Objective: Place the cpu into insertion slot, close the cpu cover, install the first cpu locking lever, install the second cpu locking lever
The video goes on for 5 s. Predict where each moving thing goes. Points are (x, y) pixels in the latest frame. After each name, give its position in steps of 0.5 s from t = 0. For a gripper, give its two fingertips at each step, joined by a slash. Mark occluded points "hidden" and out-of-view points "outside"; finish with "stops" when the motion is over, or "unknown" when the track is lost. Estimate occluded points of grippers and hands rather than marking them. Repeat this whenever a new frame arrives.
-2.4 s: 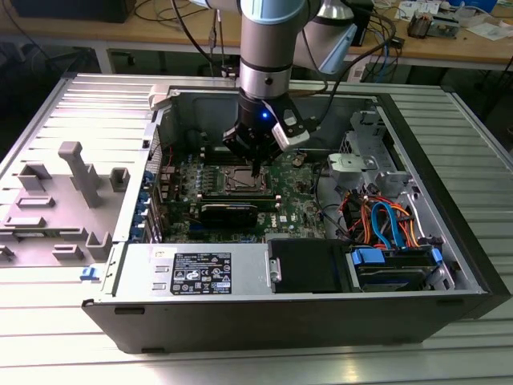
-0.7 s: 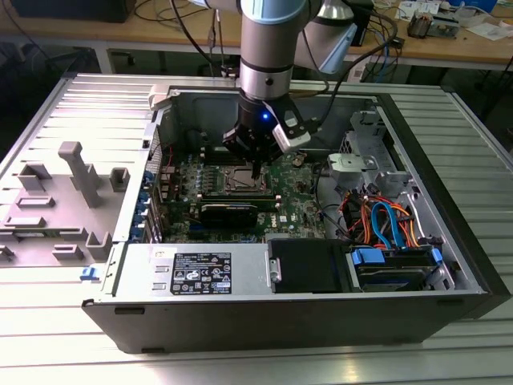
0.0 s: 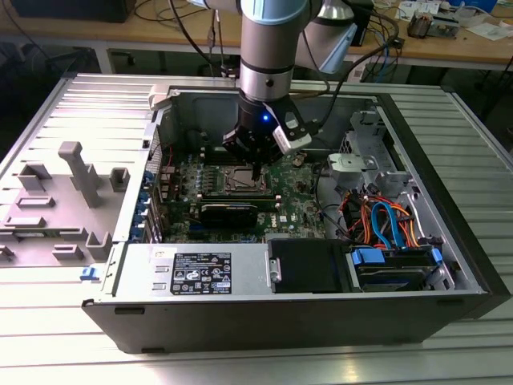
gripper: (256, 176)/(256, 176) (256, 175)/(256, 175) (257, 175)/(256, 175) (257, 176)/(256, 176) (257, 179)/(257, 179) (256, 181)/(255, 181) (252, 181)/(252, 181) (244, 181)/(243, 181) (241, 182)/(240, 182) (235, 183)/(235, 183) (232, 184)/(231, 184)

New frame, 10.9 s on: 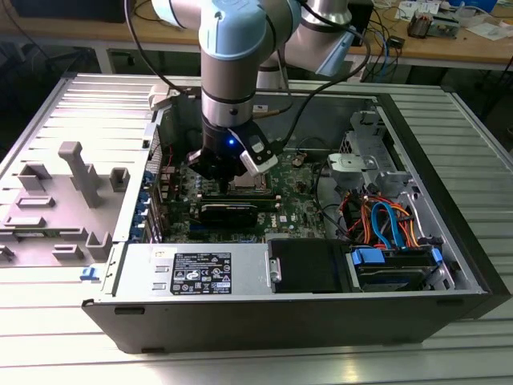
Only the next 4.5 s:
gripper: (224, 188)/(224, 188) (224, 188)/(224, 189) (224, 188)/(223, 188) (224, 185)/(224, 185) (224, 180)/(223, 180) (224, 175)/(223, 175) (224, 171)/(223, 171) (227, 172)/(227, 173) (230, 173)/(230, 173) (234, 172)/(233, 172)

